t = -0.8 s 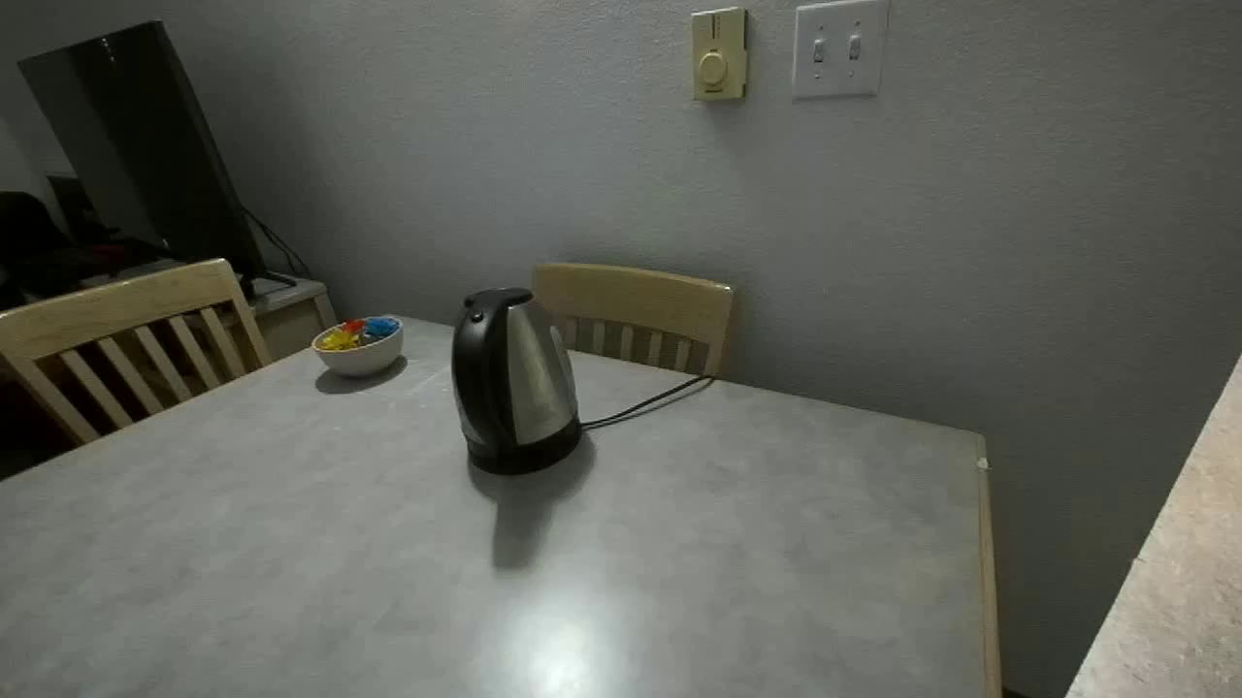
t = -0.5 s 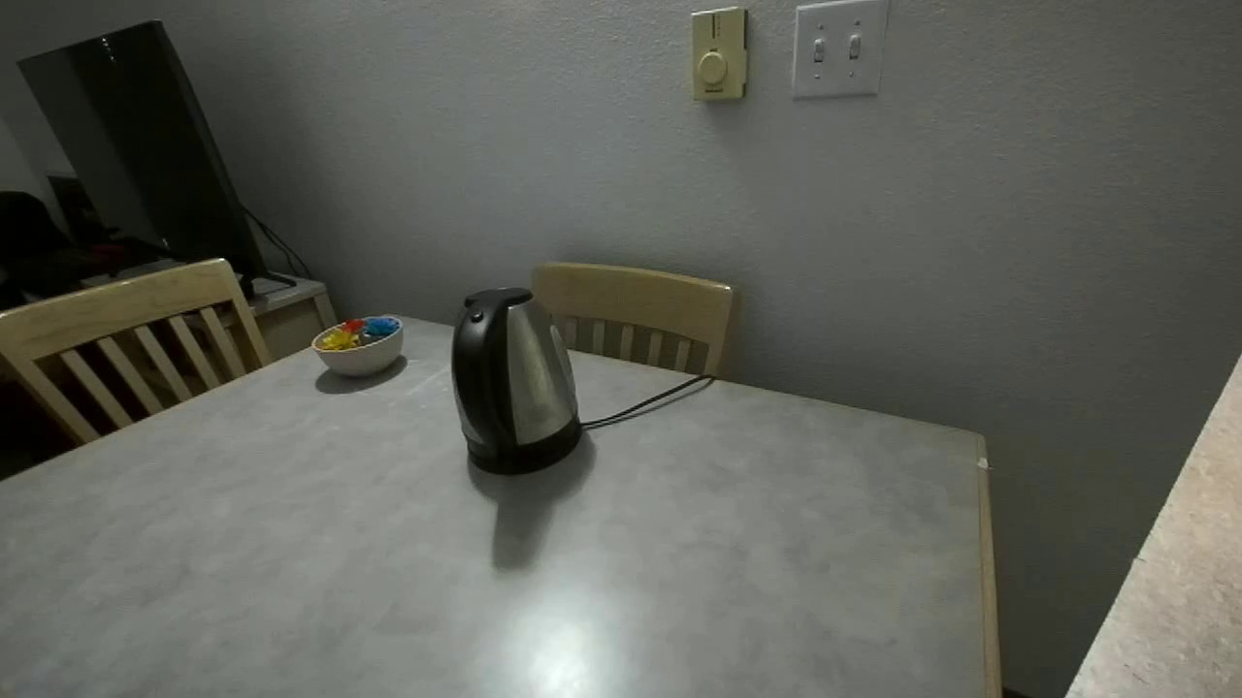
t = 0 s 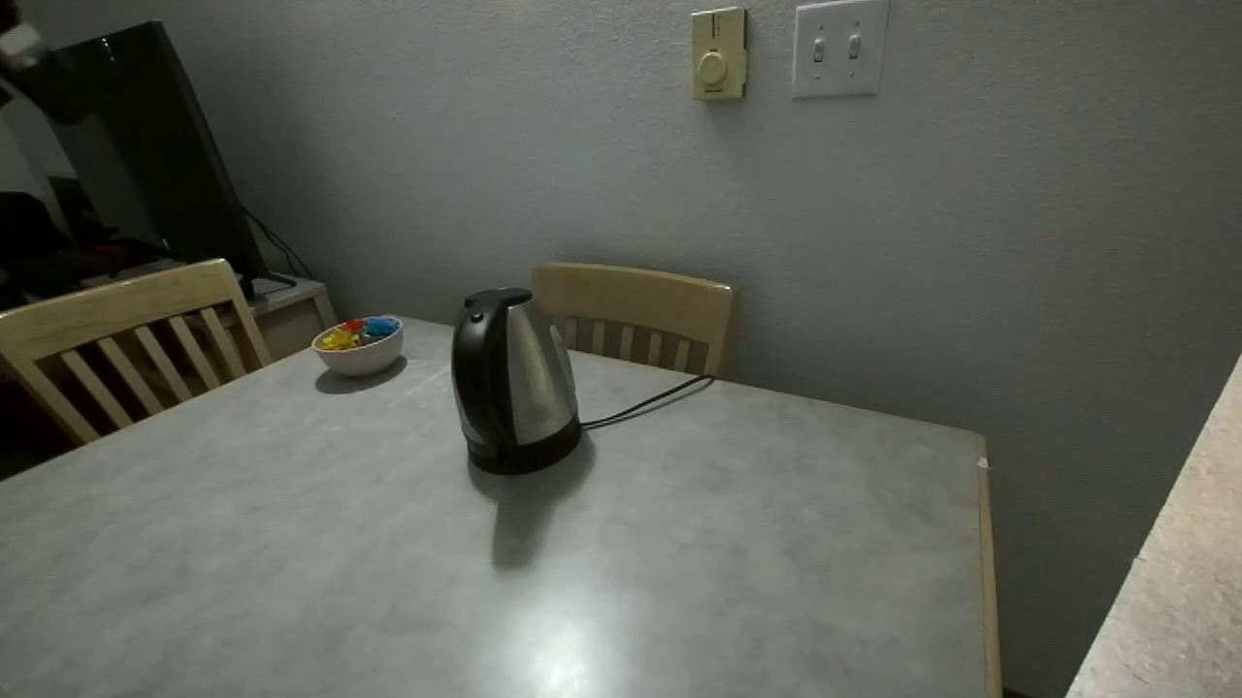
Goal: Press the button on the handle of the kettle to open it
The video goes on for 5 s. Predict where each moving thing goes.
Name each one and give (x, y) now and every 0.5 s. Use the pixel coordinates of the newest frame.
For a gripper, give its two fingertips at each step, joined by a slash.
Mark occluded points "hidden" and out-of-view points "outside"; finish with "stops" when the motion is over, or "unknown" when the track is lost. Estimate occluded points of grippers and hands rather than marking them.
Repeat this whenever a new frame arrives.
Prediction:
gripper: (83, 101)/outside (276, 122)/(168, 98) (362, 124)/(264, 121) (480, 199)/(398, 209) (500, 215)/(438, 213) (502, 211)/(481, 210) (467, 213)/(467, 213) (464, 188)/(464, 188) (464, 127)/(464, 127) (500, 167)/(499, 167) (513, 256)/(512, 256)

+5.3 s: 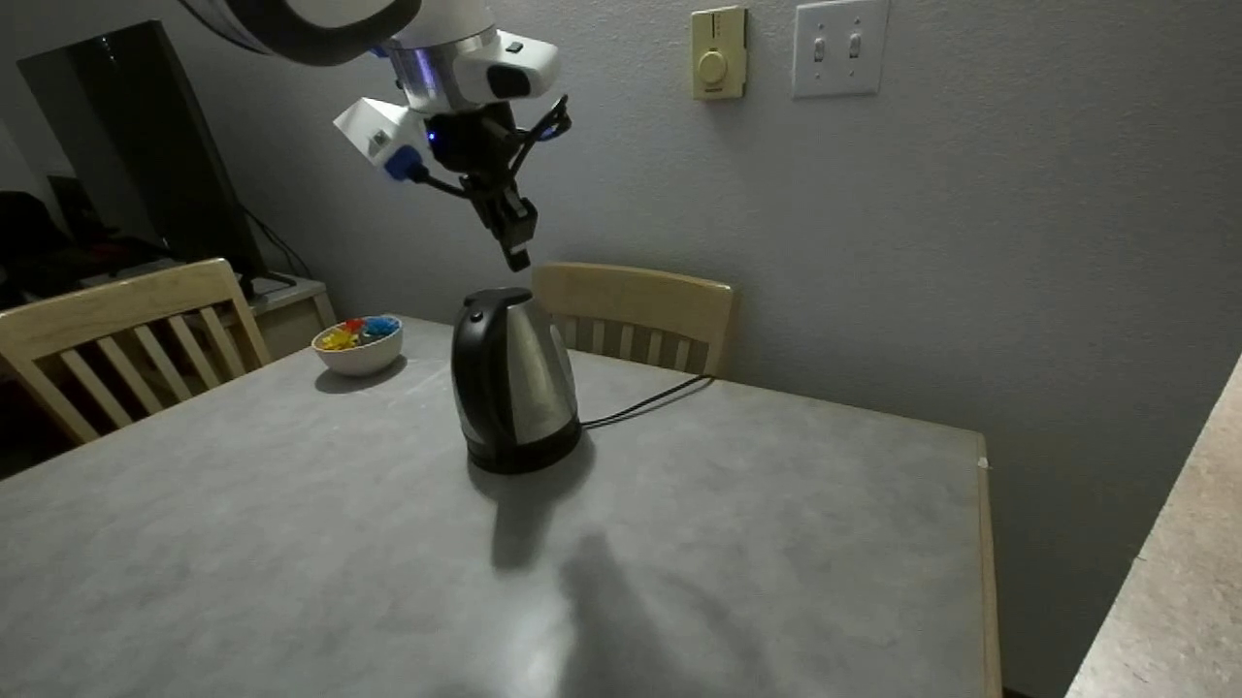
gripper: (522, 268)/(522, 268) (501, 286)/(500, 285) (480, 289)/(480, 289) (467, 316)/(467, 316) (469, 319)/(468, 318) (477, 315)/(477, 314) (487, 306)/(487, 306) (481, 279)/(480, 279) (479, 268)/(478, 268) (495, 267)/(476, 257) (516, 260)/(485, 240)

